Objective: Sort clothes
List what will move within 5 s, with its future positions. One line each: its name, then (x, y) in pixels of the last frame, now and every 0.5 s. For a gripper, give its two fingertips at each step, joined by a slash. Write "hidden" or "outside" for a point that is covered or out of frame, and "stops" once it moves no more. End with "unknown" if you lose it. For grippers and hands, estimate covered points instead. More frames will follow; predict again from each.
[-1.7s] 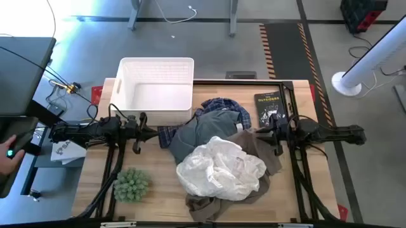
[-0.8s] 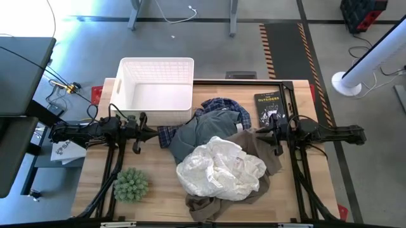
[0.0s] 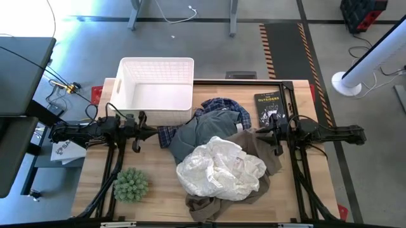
large white garment: (221, 170) (221, 170) (221, 170) (221, 170) (221, 170) (220, 170) (220, 171) (219, 155) (203, 103) (154, 64) (145, 87)
robot's left gripper: (159, 131)/(159, 131) (144, 128)/(144, 128) (168, 110)/(168, 110) (180, 103)/(180, 103) (204, 142)/(203, 145) (210, 159)/(209, 170) (211, 159)/(214, 165) (216, 155)/(216, 155) (182, 60)/(182, 61) (141, 34)/(141, 34) (137, 46)/(139, 46)

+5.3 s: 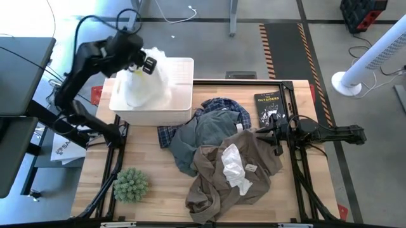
large white garment: (147, 80) (153, 88) (159, 95) stops
small white cloth: (235, 169) (235, 169) (235, 169) (235, 170) (235, 172) (234, 132) (180, 79) (167, 93) stops
robot's left gripper: (138, 49)/(143, 52) (171, 74)/(176, 80) (224, 140)/(224, 149) (237, 161)/(234, 173) (227, 164)/(227, 165) (223, 124)/(223, 124) (163, 70)/(163, 70) (148, 69)/(153, 73) (178, 85)/(182, 92) (214, 116)/(216, 124) (229, 146)/(232, 154)

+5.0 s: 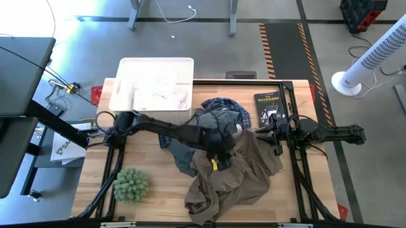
brown garment: (230, 175) (228, 175) (226, 176) (205, 111) (171, 65) (149, 65) (165, 85) (172, 98) (175, 102) stops
dark teal garment: (215, 137) (215, 139) (215, 141) hidden hidden hidden (113, 82) (118, 88) stops
robot's left gripper: (229, 146)/(232, 154) (222, 157)/(223, 160) (228, 151)/(228, 151) (199, 77)/(199, 77) outside (120, 18)/(120, 18) (155, 34)/(155, 34) (155, 86)/(156, 87) (148, 70)/(155, 73) (181, 77)/(184, 81) (180, 80)/(182, 83)

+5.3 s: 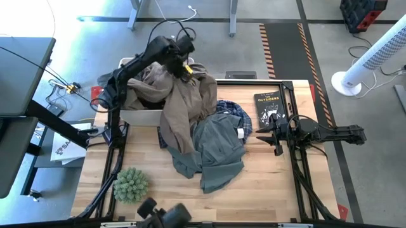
brown garment: (175, 102) (177, 101) (175, 100) (174, 100) (174, 100) (175, 100) (172, 96) (171, 92) (175, 98) stops
robot's left gripper: (176, 73)/(179, 75) (182, 82)/(183, 83) (187, 72)/(187, 73) (183, 71)/(184, 72) (186, 83)/(191, 89) (190, 87)/(195, 94) (183, 84)/(184, 85) (181, 77)/(183, 79) (186, 83)/(188, 86) (185, 82)/(188, 85) (183, 87)/(188, 92)

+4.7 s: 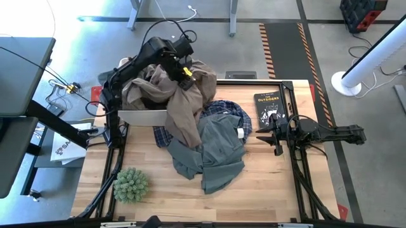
brown garment: (175, 98) (175, 98) (174, 96) (162, 76) (164, 85) (166, 88) (166, 88) (167, 88) (174, 88) stops
dark teal garment: (118, 88) (118, 88) (118, 88) (118, 89) (118, 89) (118, 90) (118, 92) (119, 93) (132, 98) stops
robot's left gripper: (181, 82)/(186, 86) (181, 93)/(185, 97) (182, 80)/(182, 81) (129, 40)/(129, 40) (145, 82)/(145, 82) (151, 106)/(151, 106) (138, 85)/(146, 87) (124, 91)/(125, 92) (152, 110)/(152, 110) (153, 98)/(153, 98) (192, 72)/(193, 73)

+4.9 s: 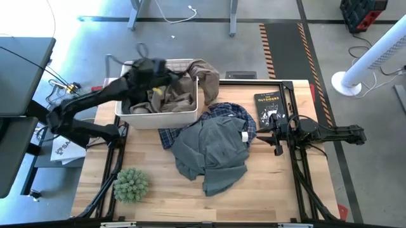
brown garment: (175, 89) (175, 89) (178, 89) (177, 87) (176, 81) (173, 83) (169, 92) (165, 98) stops
robot's left gripper: (185, 72)/(185, 72) (200, 70)/(205, 75) (198, 65)/(203, 71) (198, 68)/(201, 70) (186, 50)/(186, 50) (144, 60)/(144, 60) (162, 103)/(162, 103) (155, 100)/(159, 103) (167, 74)/(171, 78) (162, 96)/(165, 99) (166, 77)/(168, 80)

